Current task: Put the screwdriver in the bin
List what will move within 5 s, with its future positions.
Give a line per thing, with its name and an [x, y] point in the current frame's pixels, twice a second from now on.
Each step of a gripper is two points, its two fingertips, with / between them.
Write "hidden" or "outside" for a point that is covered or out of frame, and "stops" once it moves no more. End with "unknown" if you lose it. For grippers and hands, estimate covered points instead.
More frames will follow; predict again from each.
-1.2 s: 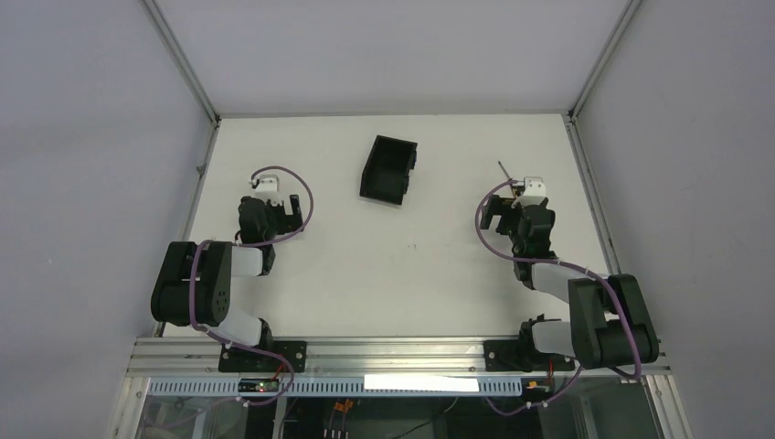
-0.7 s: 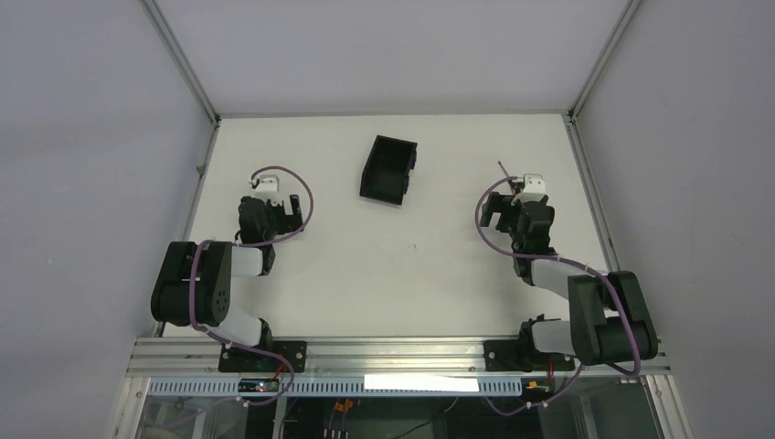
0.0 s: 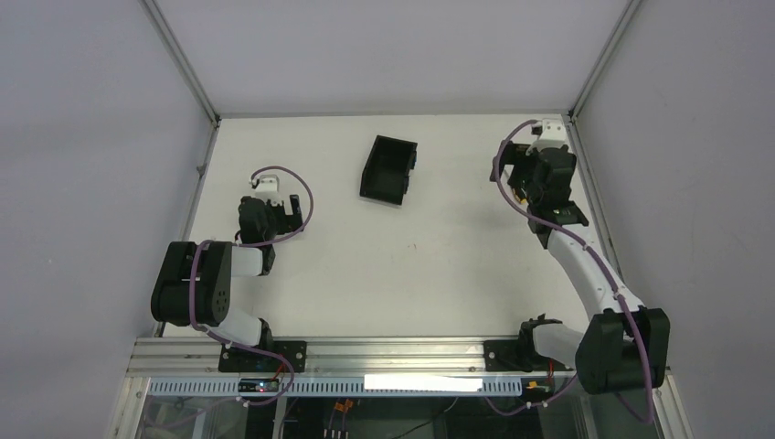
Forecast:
screwdriver with black and yellow handle: [512, 183] [512, 183] [512, 183] [512, 183] [512, 183] [513, 182] [516, 181] [525, 150] [534, 119] [489, 116] hidden
right gripper: [494, 181]/[541, 182] [512, 141]/[565, 142] [515, 126]/[570, 127] [505, 144]/[554, 145] [500, 174]/[539, 176] [505, 187]/[532, 189] [511, 189]/[521, 190] [520, 162]/[530, 163] [528, 135]/[539, 136] [483, 133]/[494, 134] [431, 136]/[442, 137]

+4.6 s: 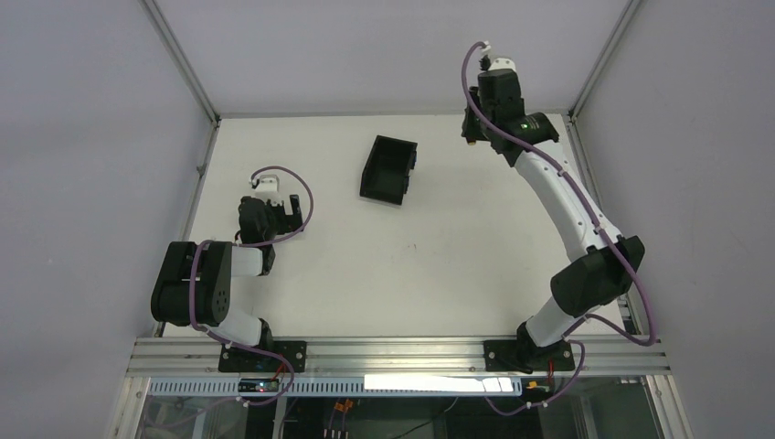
screwdriver with black and yellow handle: [471, 118] hidden hidden hidden hidden hidden hidden [391, 176] stops
right gripper: [465, 135]/[476, 136] [418, 137]/[428, 137] [389, 148]/[399, 148] [383, 166]/[392, 166] [381, 176]/[396, 176] [375, 175]/[403, 175] [369, 161]/[410, 161] [366, 135]/[415, 132] [370, 119]/[427, 115] [409, 115]/[467, 112] [474, 114]/[531, 114]

